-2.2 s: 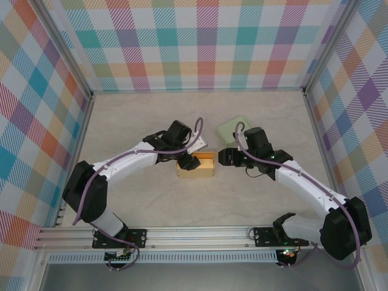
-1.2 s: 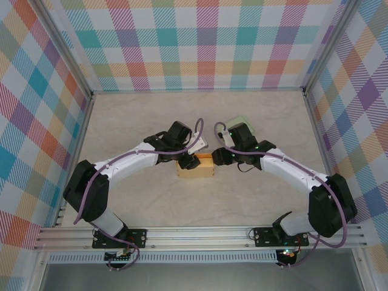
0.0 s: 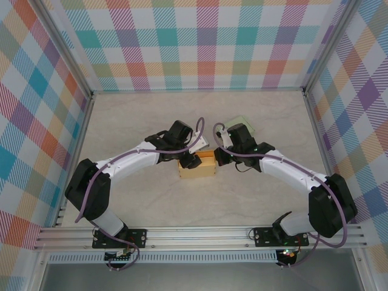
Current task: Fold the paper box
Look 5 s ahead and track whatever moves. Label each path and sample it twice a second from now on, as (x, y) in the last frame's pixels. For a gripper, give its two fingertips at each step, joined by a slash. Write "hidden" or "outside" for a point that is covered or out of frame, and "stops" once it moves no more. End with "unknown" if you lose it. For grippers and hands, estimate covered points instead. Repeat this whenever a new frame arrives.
robot's left gripper: (193, 151)/(198, 160) (193, 151)/(198, 160) (193, 150)/(198, 159) (191, 149)/(197, 159) (185, 145)/(193, 156) (172, 149)/(183, 156) (172, 153)/(180, 156) (177, 156)/(178, 157) stops

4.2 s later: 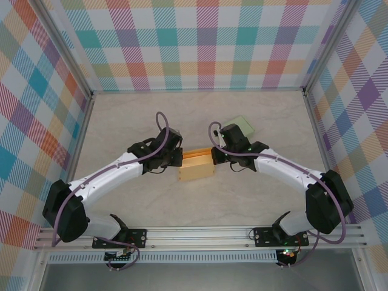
orange paper box: (196, 164) (198, 164) (199, 164) (199, 164) (199, 165) (199, 165) (200, 166) (200, 167) (202, 168) (204, 168) (207, 169)
robot's left gripper: (176, 156)/(178, 156) (176, 157)/(178, 157) (180, 155)/(182, 155) (180, 155)/(182, 154) (180, 155)/(181, 155) (179, 158)/(180, 158) (180, 157)/(181, 157) (182, 158)/(183, 158) (182, 162)/(182, 162) (185, 164)/(185, 164) (187, 168)/(187, 168)

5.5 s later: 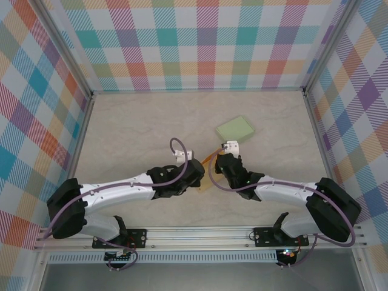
orange paper box: (212, 170) (213, 169) (205, 169) (204, 168) (204, 168) (204, 168) (204, 168) (205, 167) (204, 165) (204, 164) (203, 161)
robot's left gripper: (194, 172)/(194, 172) (198, 175)/(202, 175) (191, 169)/(204, 171) (177, 156)/(192, 169) (184, 158)/(193, 181) (190, 154)/(196, 176) (193, 160)/(196, 169) (193, 161)/(195, 166) stops
robot's right gripper: (220, 155)/(222, 154) (224, 155)/(225, 155) (220, 158)/(222, 158) (219, 159)/(221, 159) (219, 159)/(221, 159) (219, 159)/(221, 159) (219, 160)/(221, 159) (218, 163)/(223, 163) (226, 161)/(235, 161) (214, 151)/(226, 152) (216, 152)/(221, 153)

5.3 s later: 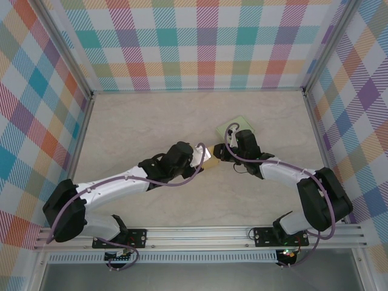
robot's left gripper: (192, 149)/(199, 162) (183, 139)/(194, 148) (172, 154)/(183, 156) (170, 158)/(179, 158) (175, 154)/(185, 154) (177, 157)/(183, 156) (180, 157)/(182, 157) (172, 165)/(177, 165) (176, 138)/(192, 146) (192, 148)/(201, 163) (192, 149)/(197, 161)
robot's right gripper: (215, 150)/(219, 151) (215, 150)/(219, 151) (215, 150)/(219, 151) (215, 150)/(219, 151) (213, 150)/(218, 150) (213, 149)/(217, 150) (213, 149)/(217, 150) (213, 149)/(217, 150) (213, 149)/(217, 150) (213, 149)/(217, 150) (216, 156)/(228, 157)

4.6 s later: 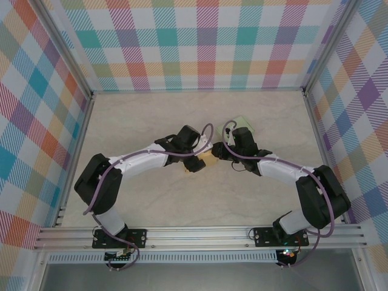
robot's left gripper: (193, 148)/(201, 163) (191, 148)/(196, 160) (188, 142)/(191, 155) (185, 144)/(189, 160) (178, 140)/(189, 161) (133, 134)/(157, 143) (113, 148)/(136, 147) (119, 144)/(141, 143) (126, 146)/(146, 146) (124, 142)/(144, 141) (125, 142)/(145, 141)
robot's right gripper: (213, 149)/(217, 150) (218, 155)/(233, 157) (238, 153)/(258, 157) (239, 156)/(259, 160) (240, 155)/(260, 159) (241, 154)/(263, 156) (245, 147)/(268, 143) (252, 143)/(274, 140) (247, 145)/(269, 140) (246, 145)/(266, 140) (256, 139)/(276, 138)

